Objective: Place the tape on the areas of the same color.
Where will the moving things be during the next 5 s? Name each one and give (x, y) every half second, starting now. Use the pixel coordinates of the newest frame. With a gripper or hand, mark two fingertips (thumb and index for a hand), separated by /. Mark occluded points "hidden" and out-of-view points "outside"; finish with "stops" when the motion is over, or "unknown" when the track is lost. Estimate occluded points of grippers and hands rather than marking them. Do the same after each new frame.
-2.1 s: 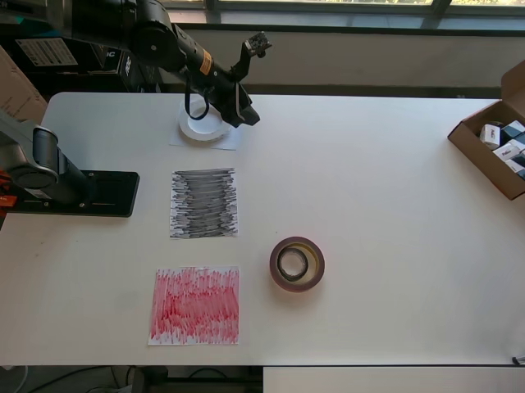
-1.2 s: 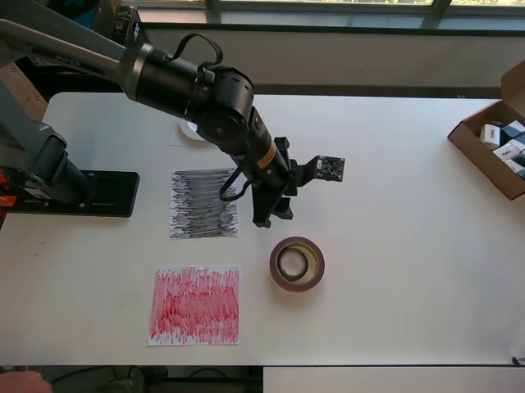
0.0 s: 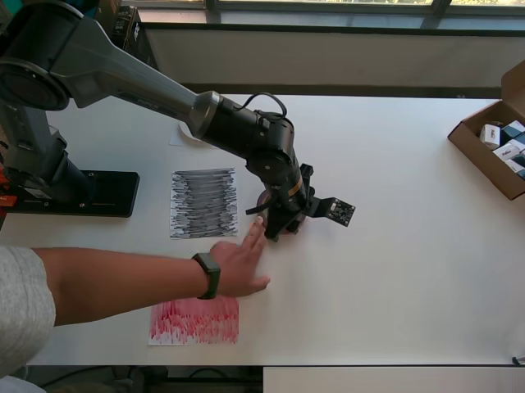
small black tape roll: (281, 210) (281, 210) (281, 210) (290, 214) (305, 220) (319, 227) stops
large red tape roll: (281, 209) (281, 207) (281, 207) (290, 212) (306, 219) (322, 227) stops
human hand: (269, 280)/(266, 235) outside (264, 216)/(258, 193) outside outside outside outside outside outside outside outside
robot's right gripper: (300, 213)/(295, 225) (303, 165)/(301, 177) (300, 164)/(298, 176) (299, 166)/(298, 177) (304, 170)/(302, 181) (327, 182)/(323, 194) (344, 189)/(339, 201) (343, 202)/(337, 214) (348, 207)/(342, 218) (343, 206)/(336, 217) (336, 214)/(328, 225)

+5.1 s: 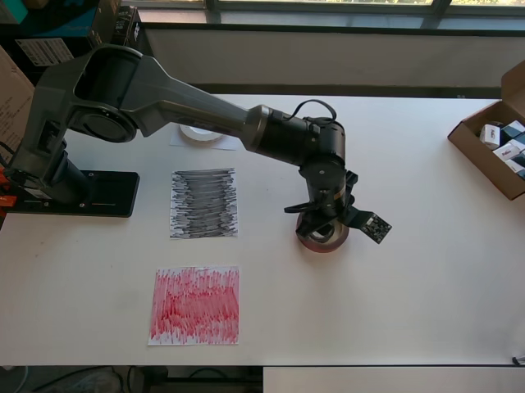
small black tape roll: (319, 227) (319, 227) (319, 227) (319, 227) (319, 228) (319, 229) (319, 229) (319, 229) (318, 215) (303, 193) (270, 189)
robot's right gripper: (335, 215)/(327, 226) (335, 215)/(327, 226) (335, 212)/(328, 223) (332, 214)/(325, 225) (331, 216)/(327, 223) (330, 218)/(328, 221) (332, 215)/(326, 224) (328, 219)/(323, 226) (331, 202)/(330, 205) (314, 171)/(312, 175) (269, 162)/(269, 166)

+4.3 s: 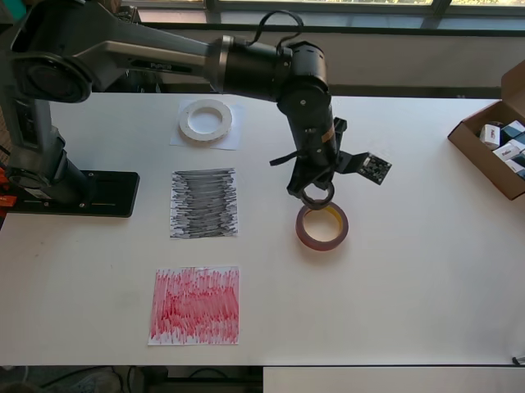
small black tape roll: (317, 194) (283, 191) (250, 187) (235, 183) (223, 185) (209, 194) (202, 196) (208, 199) stops
robot's right gripper: (326, 177)/(324, 181) (286, 164)/(286, 168) (245, 174)/(246, 177) (235, 171)/(236, 174) (223, 171)/(223, 174) (212, 180)/(213, 183) (201, 182)/(202, 185) (206, 184)/(208, 188) (206, 181)/(208, 187) (240, 179)/(241, 186) (301, 183)/(300, 191)

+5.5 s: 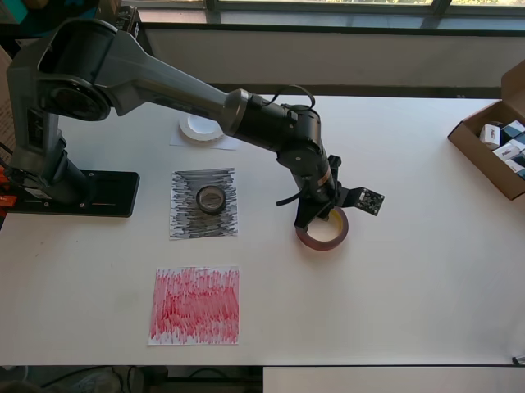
large red tape roll: (322, 225) (322, 225) (322, 225) (322, 225) (319, 225) (305, 223) (292, 222) (254, 248) (210, 287) (199, 304) (199, 306)
robot's right gripper: (328, 207)/(325, 215) (338, 188)/(334, 199) (332, 190)/(329, 201) (331, 192)/(328, 203) (328, 201)/(326, 207) (326, 200)/(325, 204) (310, 183)/(309, 188) (258, 218)/(258, 223) (221, 257)/(220, 262) (210, 275)/(208, 280) (213, 274)/(212, 279)

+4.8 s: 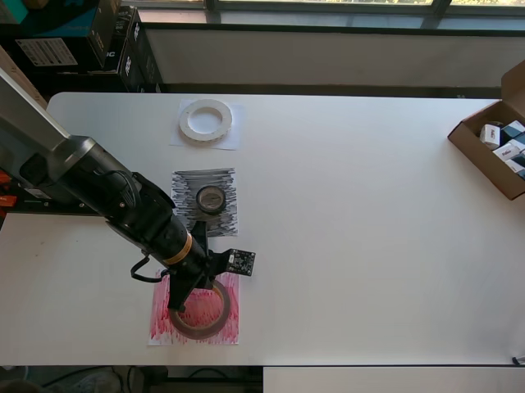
robot's right gripper: (211, 277)/(210, 282) (209, 273)/(209, 278) (208, 274)/(207, 282) (213, 268)/(212, 281) (212, 187)/(214, 198) (184, 115)/(184, 117) (150, 101)/(150, 102) (133, 110)/(133, 110) (133, 107)/(133, 107) (138, 114)/(138, 114) (143, 132)/(143, 132)

